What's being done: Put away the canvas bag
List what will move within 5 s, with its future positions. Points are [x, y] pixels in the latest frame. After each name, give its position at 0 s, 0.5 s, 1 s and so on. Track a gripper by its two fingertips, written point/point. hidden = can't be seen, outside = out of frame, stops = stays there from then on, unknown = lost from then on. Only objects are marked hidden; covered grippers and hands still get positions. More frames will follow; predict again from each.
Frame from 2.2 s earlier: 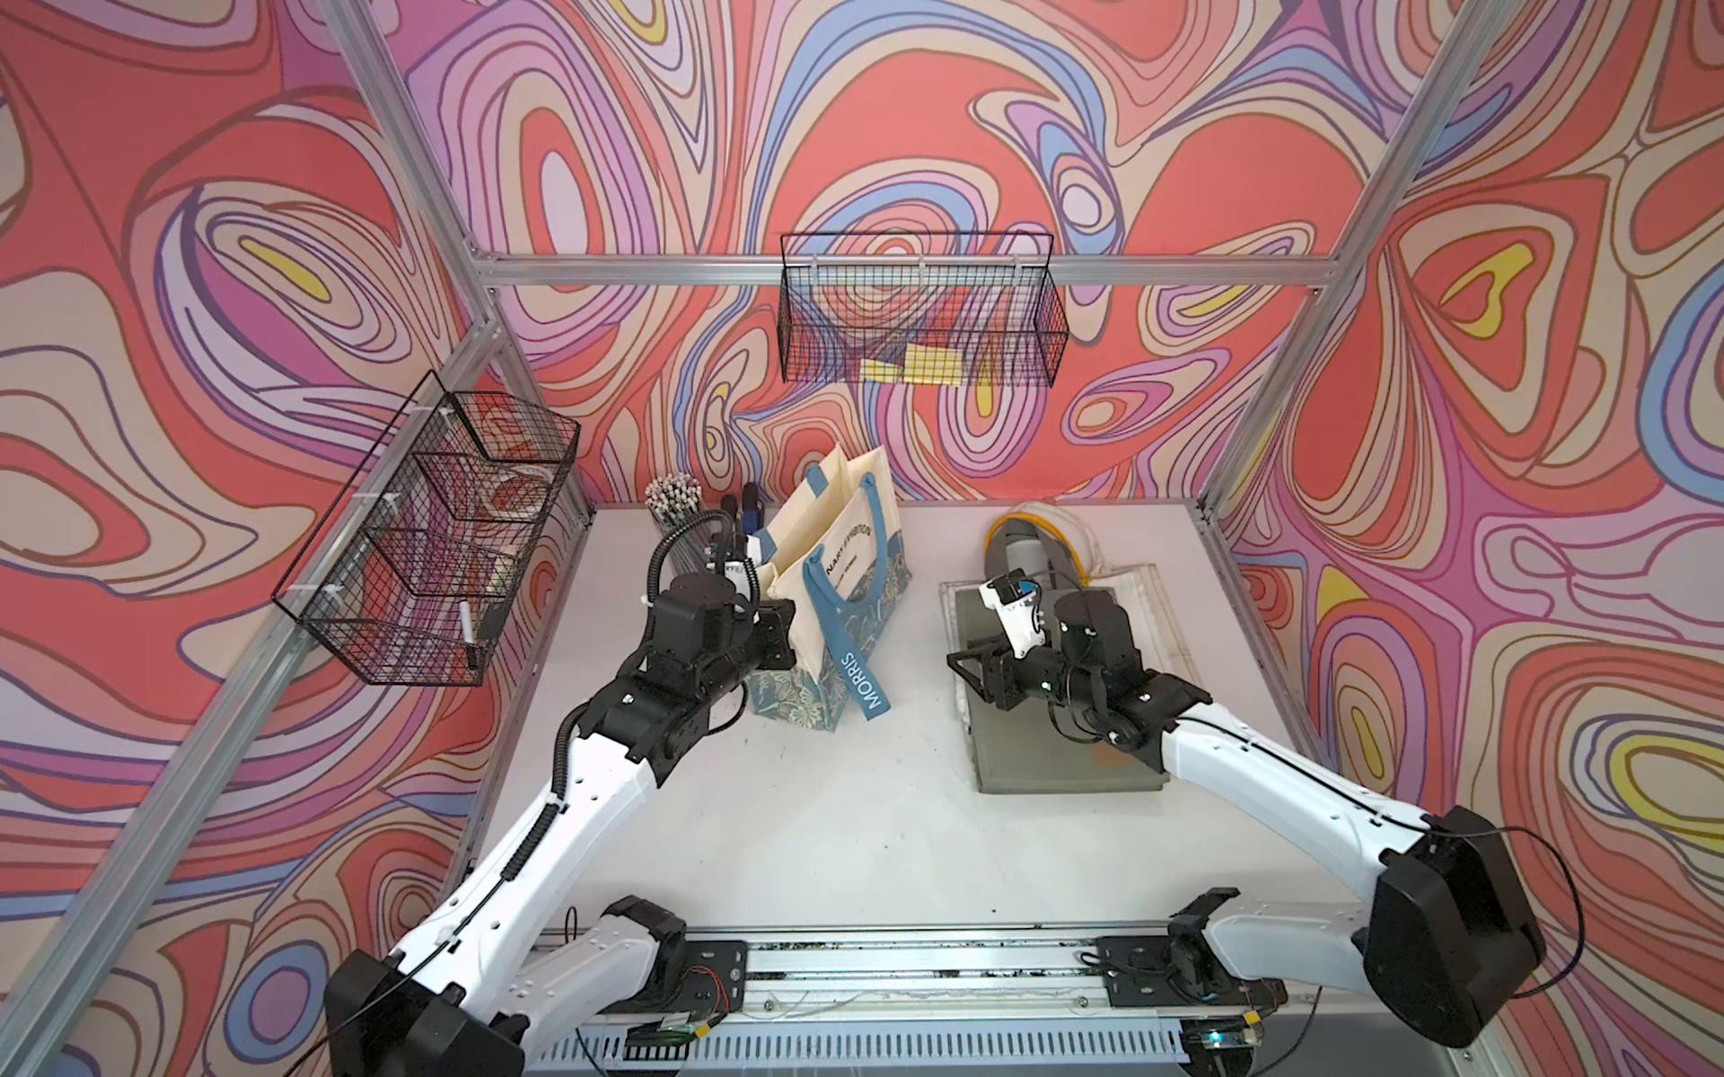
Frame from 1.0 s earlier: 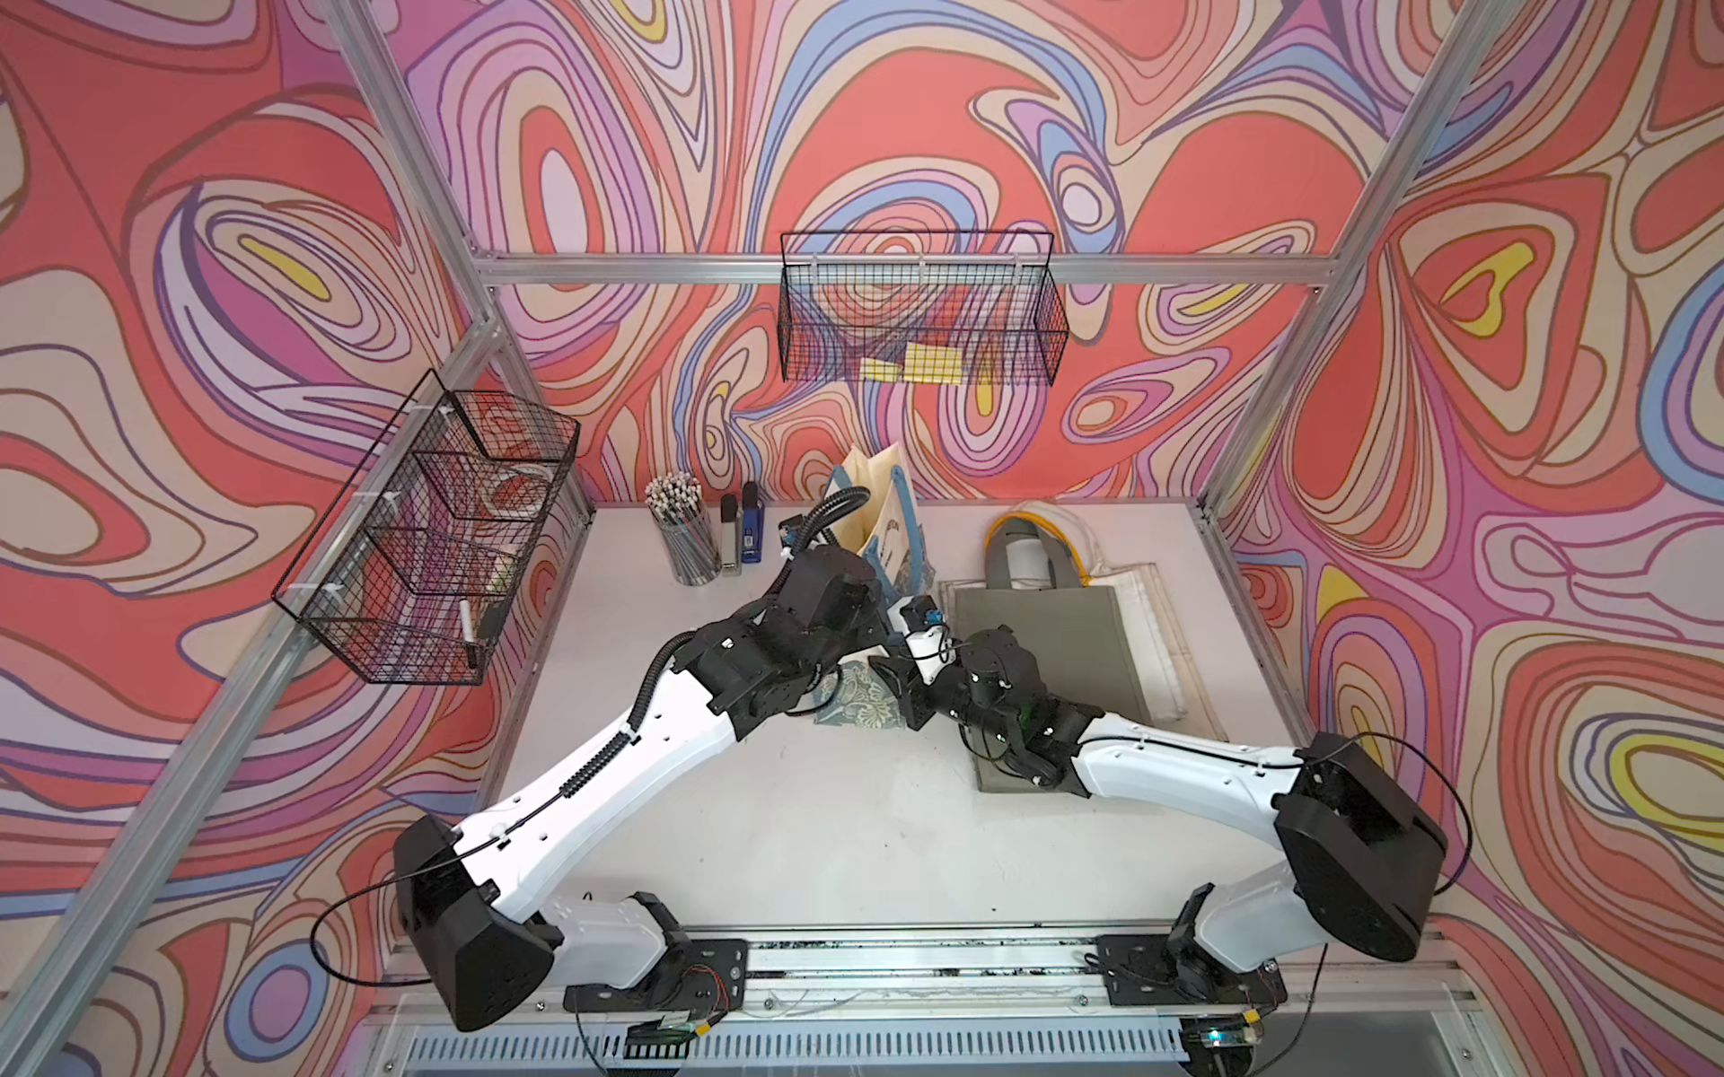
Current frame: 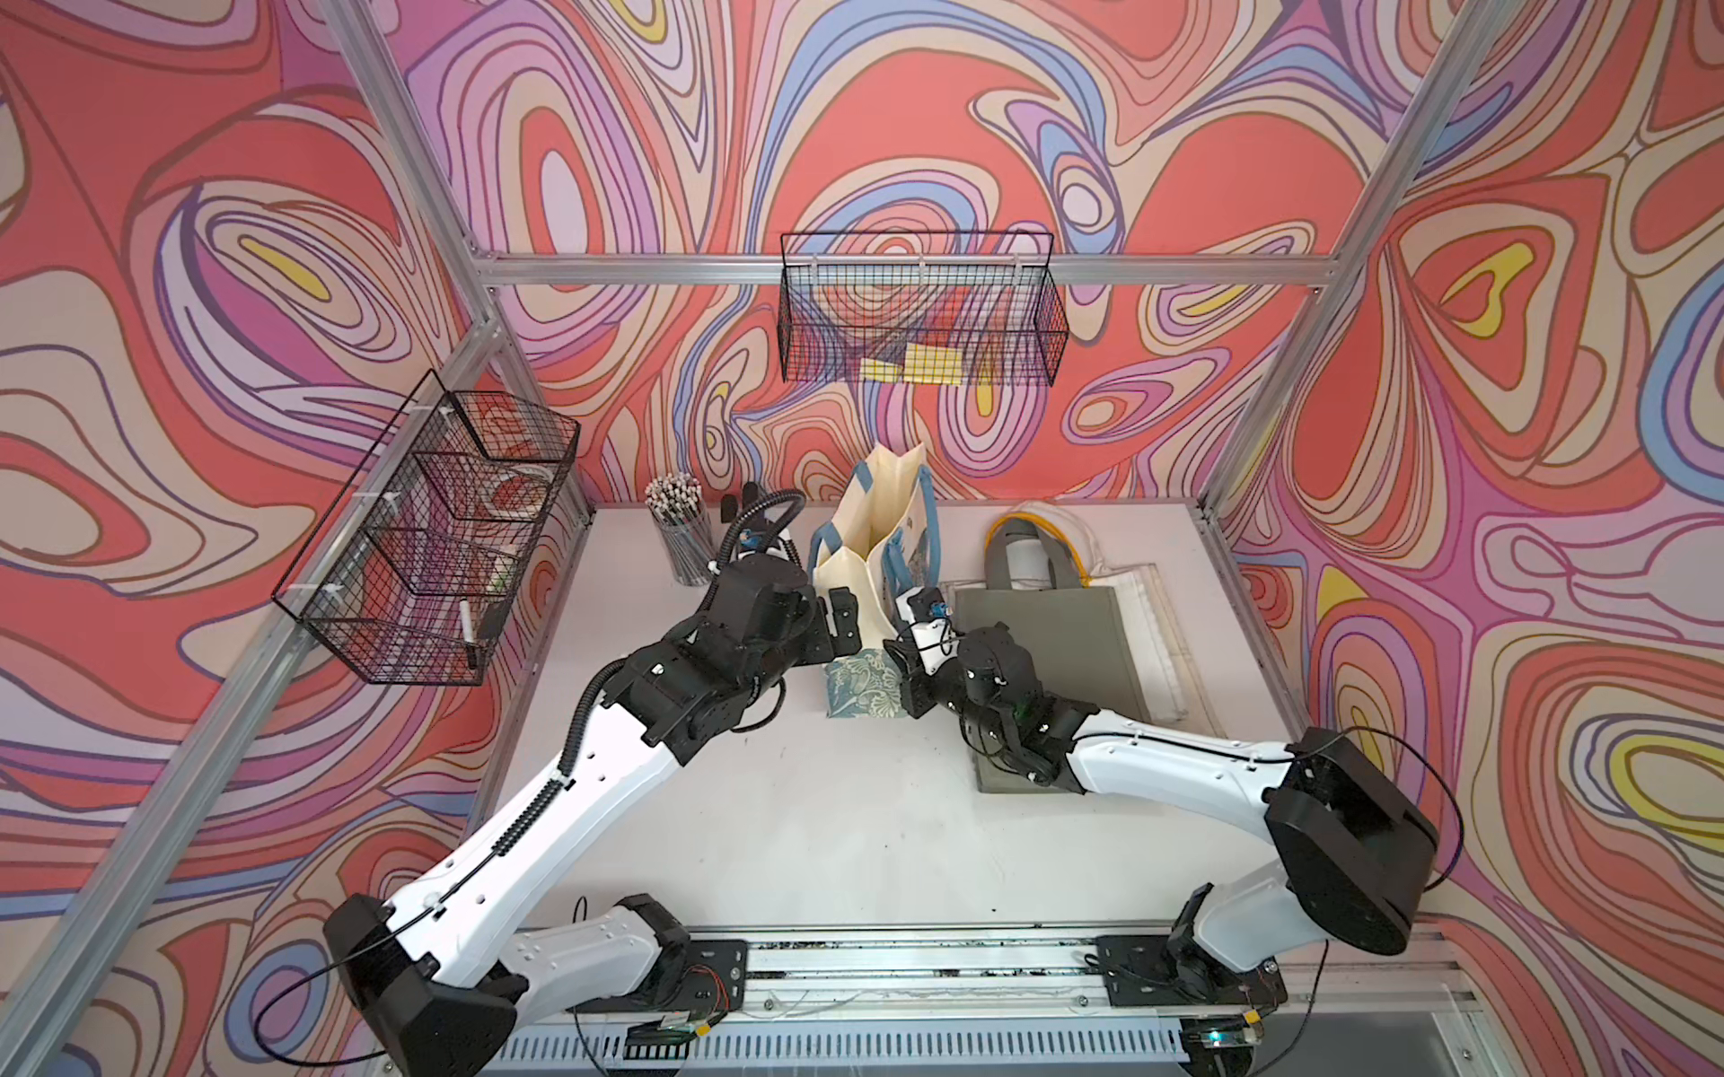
cream and blue canvas bag: [873, 584] [870, 584] [871, 585] [876, 586] [878, 578] [876, 549] [870, 538] stops
robot's left gripper: [780, 611]/[854, 600] [819, 606]/[884, 602] [822, 593]/[887, 585] [854, 575]/[878, 571] [857, 555]/[862, 553] [854, 538]/[860, 536] [845, 527]/[850, 525] stops
robot's right gripper: [885, 642]/[887, 641] [882, 649]/[884, 648] [880, 646]/[881, 645] [882, 646]/[885, 643] [880, 638]/[910, 616] [884, 625]/[929, 603] [869, 616]/[920, 595] [852, 620]/[921, 579] [823, 625]/[896, 581] [837, 603]/[908, 576] [865, 616]/[912, 597]

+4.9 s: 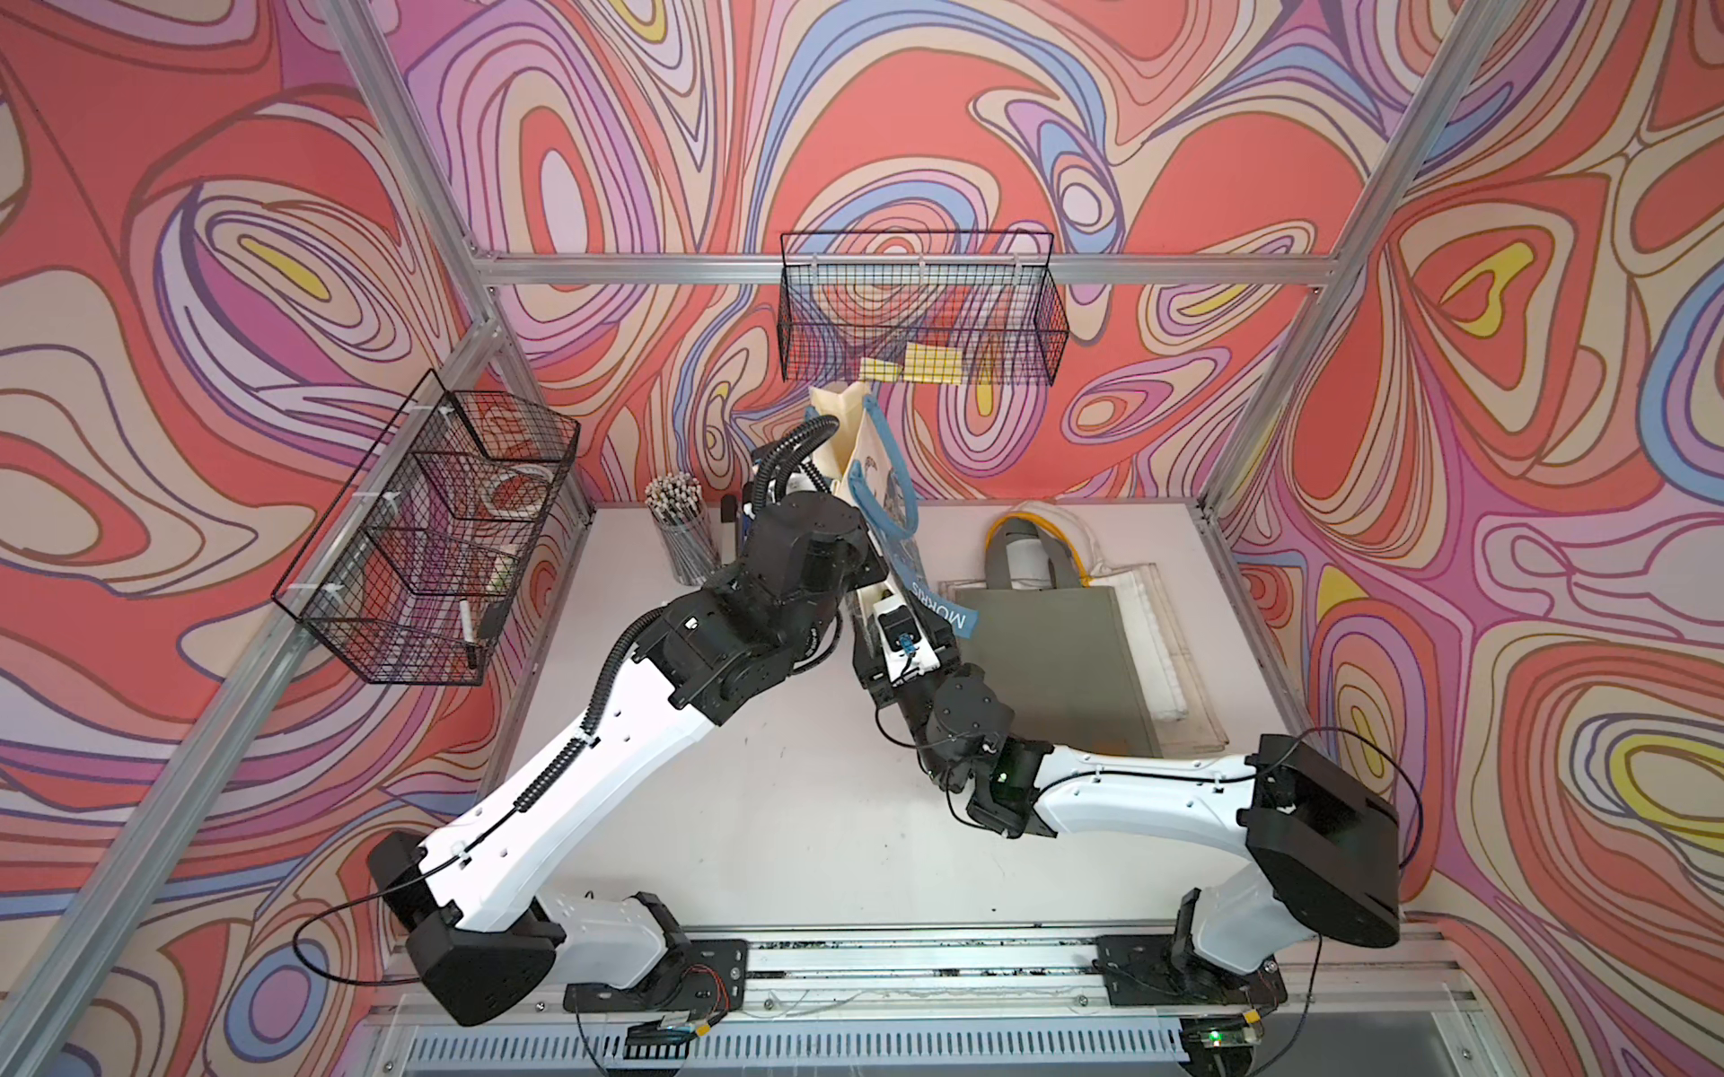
cream and blue canvas bag: [870, 533] [851, 544] [859, 555] [868, 573] stops
robot's left gripper: [849, 516]/[855, 514] [849, 513]/[855, 511] [830, 531]/[877, 520] [840, 600]/[893, 578] [861, 616]/[882, 602] [861, 609]/[864, 607] [853, 593]/[856, 591] [844, 578]/[846, 576] [844, 576]/[859, 558] [846, 623]/[883, 592] [869, 610]/[871, 608]
robot's right gripper: [857, 617]/[910, 595] [888, 615]/[896, 611] [909, 636]/[913, 632] [910, 633]/[914, 630] [907, 637]/[911, 634] [890, 658]/[918, 633] [882, 677]/[930, 630] [888, 665]/[935, 623] [913, 632]/[918, 628] [892, 617]/[896, 613] [886, 630]/[894, 622]

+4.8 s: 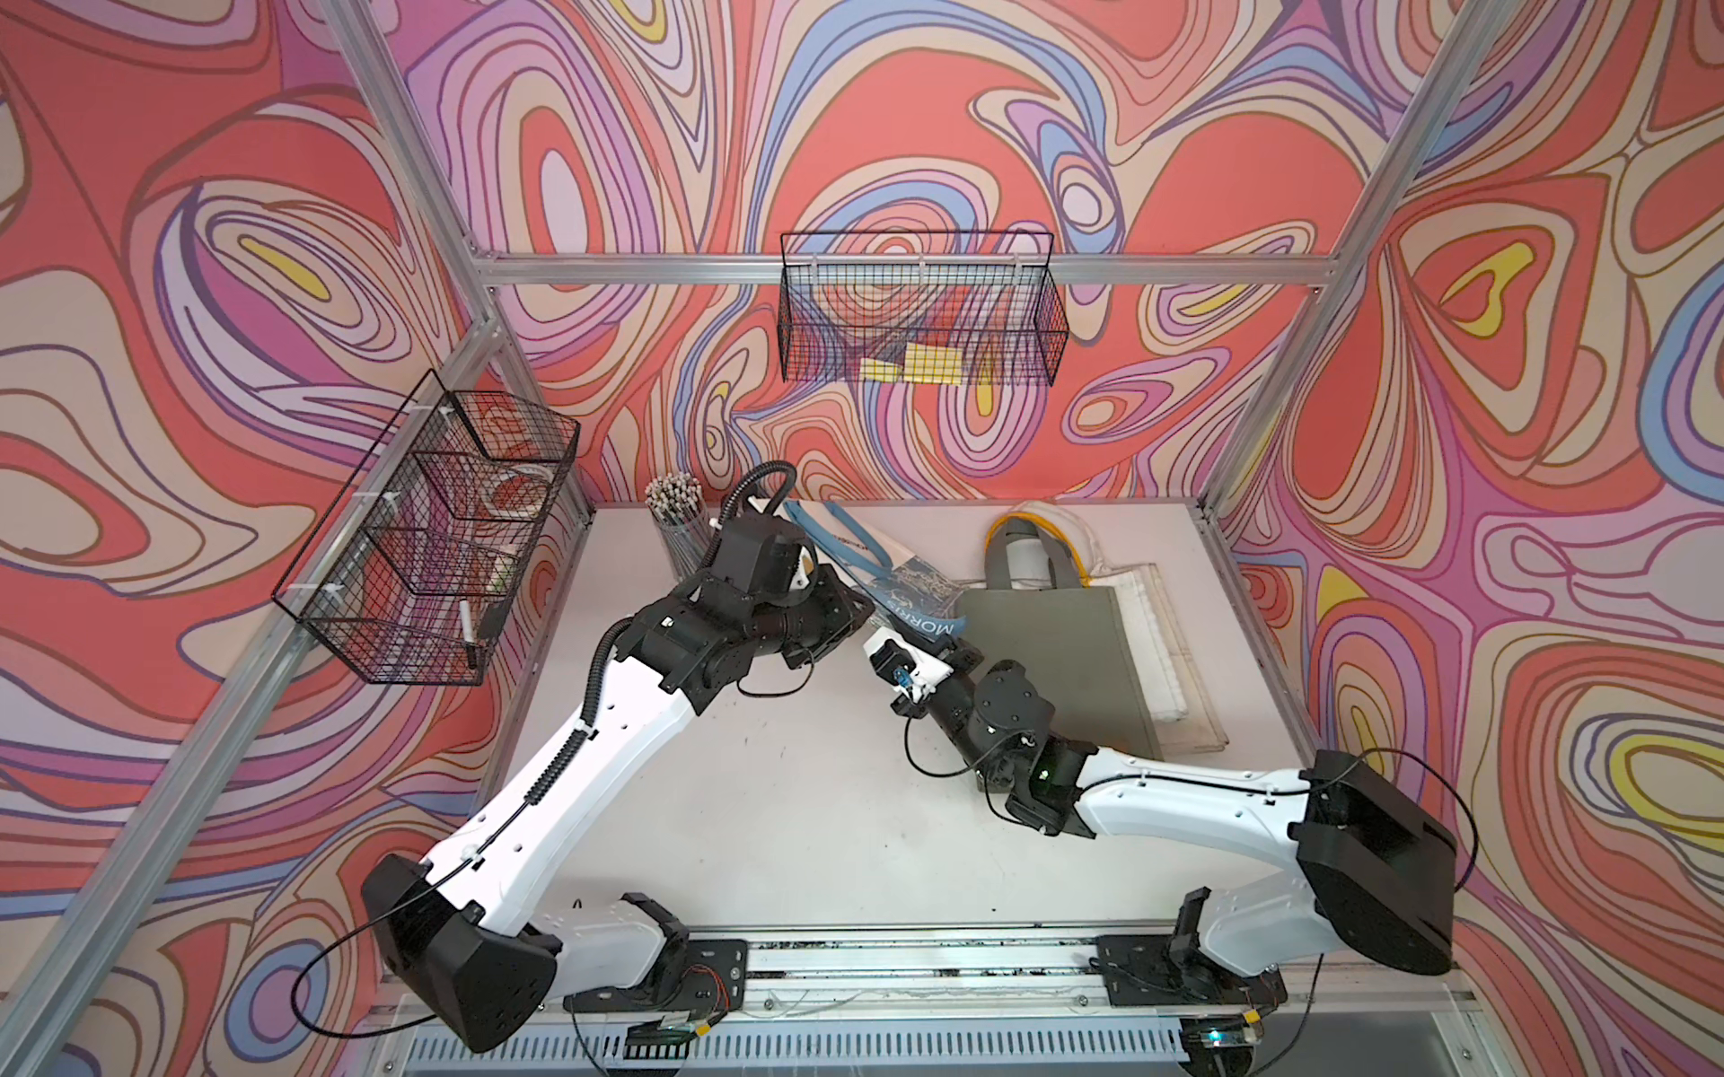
cream and blue canvas bag: [870, 574] [861, 576] [883, 572] [891, 584] [893, 582] [898, 573] [910, 555] [942, 543] [986, 571] [996, 614] [977, 629]
robot's left gripper: [861, 613]/[870, 605] [873, 577]/[875, 575] [900, 548]/[902, 546] [910, 541]/[912, 540] [915, 532]/[917, 530] [918, 513]/[920, 511] [902, 515]/[904, 513] [879, 566]/[881, 565] [908, 570]/[911, 570] [907, 647]/[909, 646] [902, 674]/[904, 674]
robot's right gripper: [887, 623]/[891, 619] [904, 628]/[947, 596] [914, 613]/[961, 576] [931, 616]/[958, 588] [927, 625]/[959, 595] [930, 634]/[955, 614] [965, 614]/[968, 612] [1034, 600]/[1037, 598] [1078, 617]/[1082, 615] [1064, 655]/[1106, 627] [1054, 653]/[1103, 633]

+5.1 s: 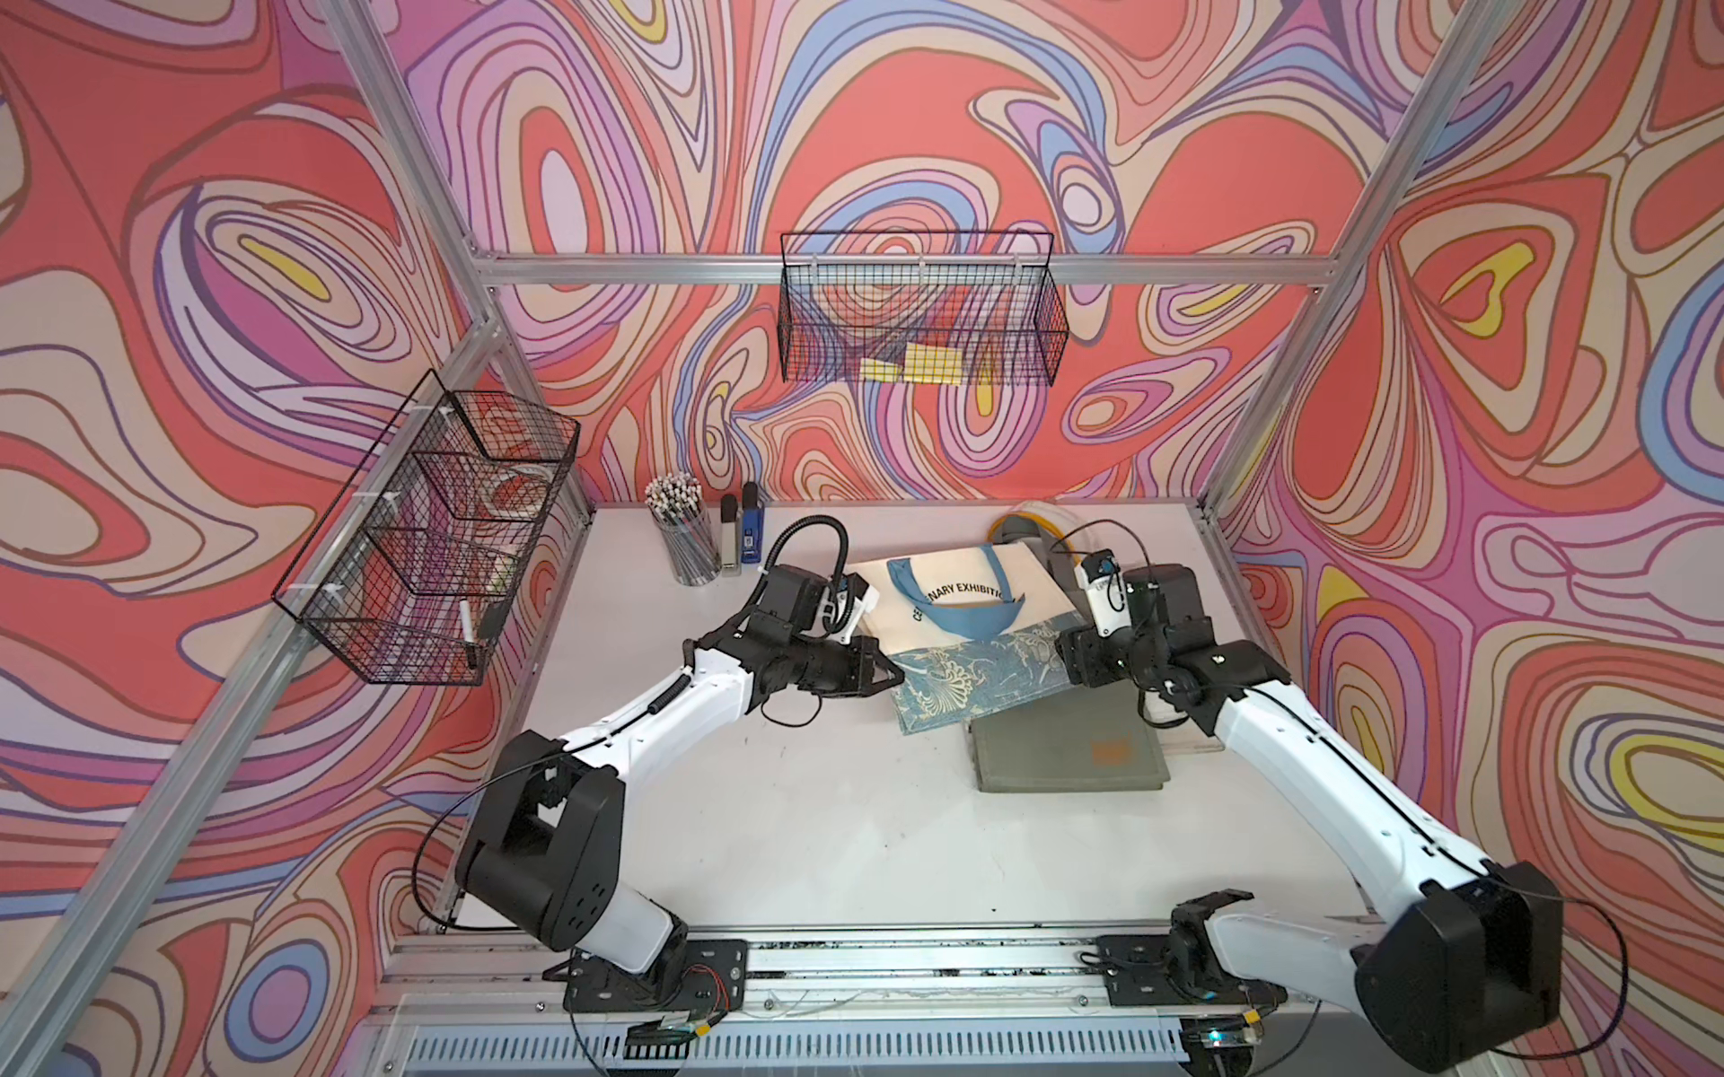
cream and blue canvas bag: [978, 633] [975, 646] [978, 649] [975, 648] [983, 646] [1024, 648] [1064, 649] [1089, 612] [1085, 627] stops
robot's left gripper: [899, 679]/[902, 679] [882, 695]/[884, 694] [879, 693]/[881, 692] [878, 690]/[881, 690] [877, 688]/[879, 688] [941, 673]/[943, 673] [971, 685]/[973, 685] [987, 659]/[989, 659] [992, 657]/[995, 656] [940, 638]/[975, 641] [1004, 652]/[1033, 650]
robot's right gripper: [1056, 645]/[1102, 632] [1055, 626]/[1092, 629] [1045, 637]/[1072, 644] [1056, 640]/[1068, 643] [1069, 621]/[1070, 621] [1137, 604]/[1139, 605] [1172, 647]/[1174, 648] [1196, 610]/[1197, 611] [1193, 631]/[1194, 632] [1202, 604]/[1227, 614] [1157, 669]/[1169, 677]

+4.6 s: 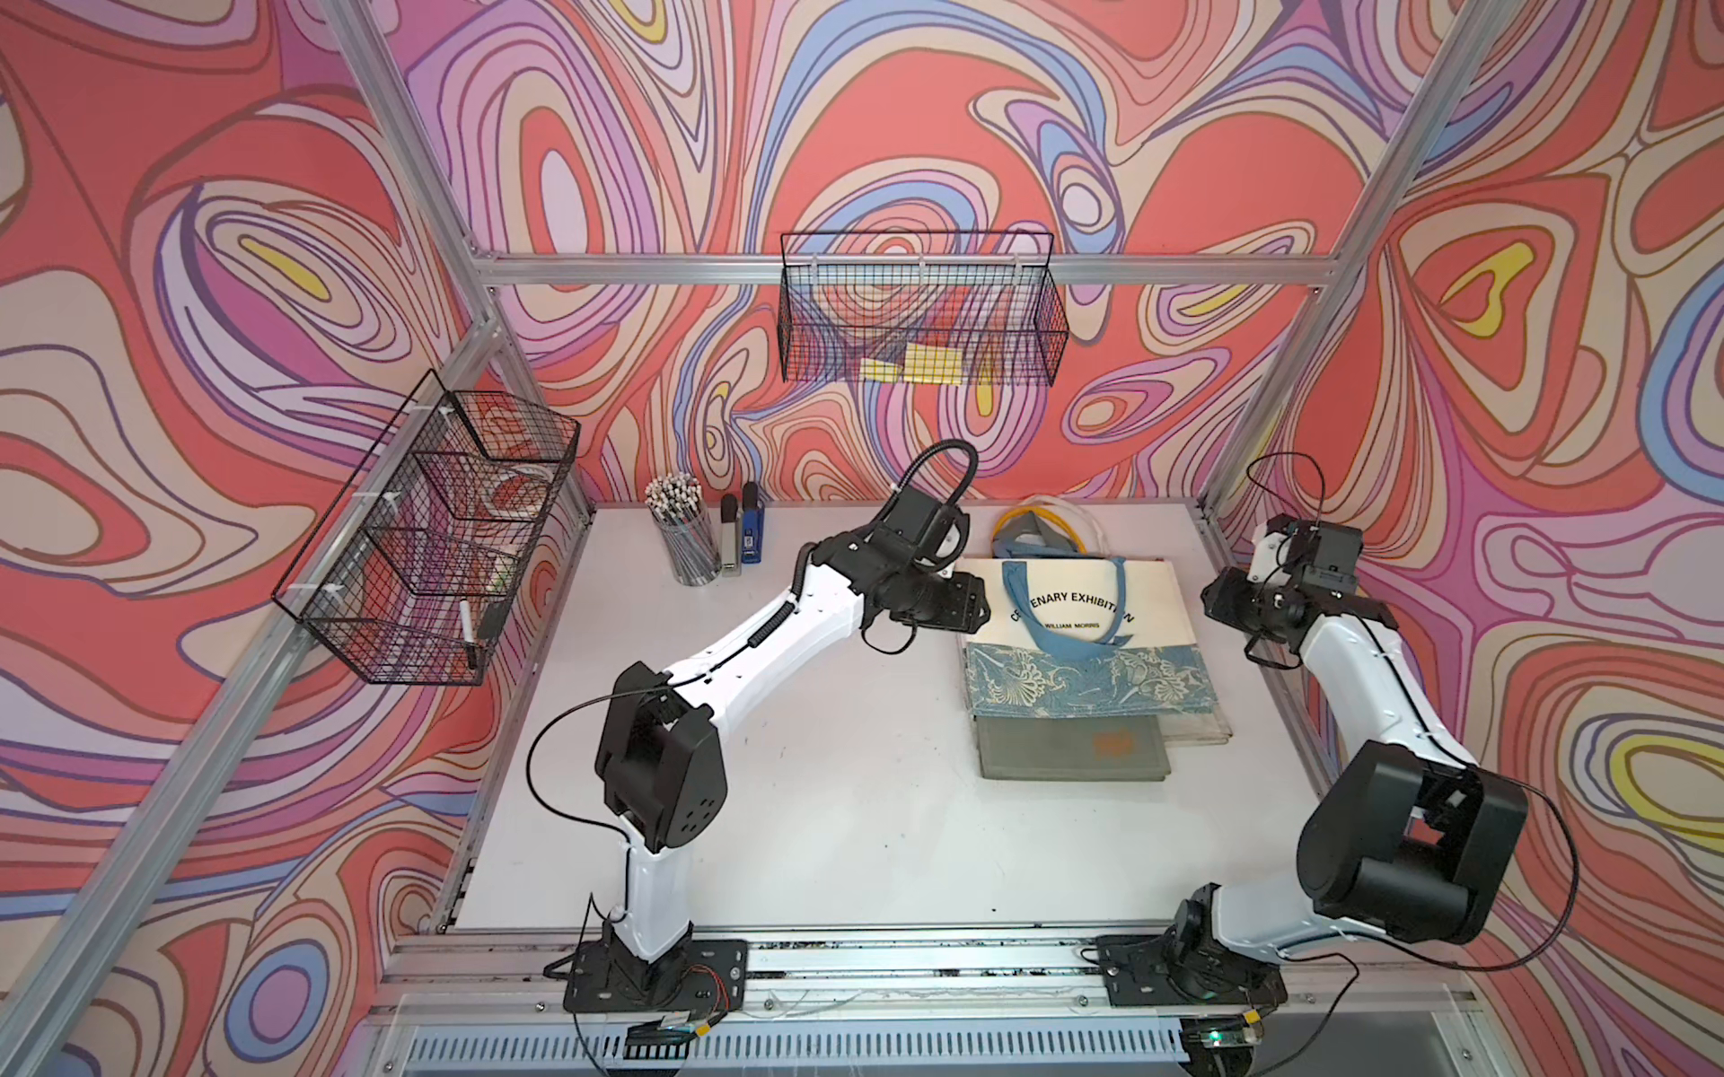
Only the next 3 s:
robot's left gripper: [952, 613]/[990, 617] [993, 669]/[1020, 665] [995, 643]/[1023, 640] [989, 613]/[1014, 606] [964, 591]/[994, 593] [715, 654]/[782, 663] [665, 670]/[729, 669]
robot's right gripper: [1202, 594]/[1223, 603] [1157, 669]/[1168, 676] [1158, 613]/[1173, 622] [1121, 611]/[1136, 619] [1141, 565]/[1172, 571] [1072, 650]/[1132, 649] [1072, 631]/[1133, 628]

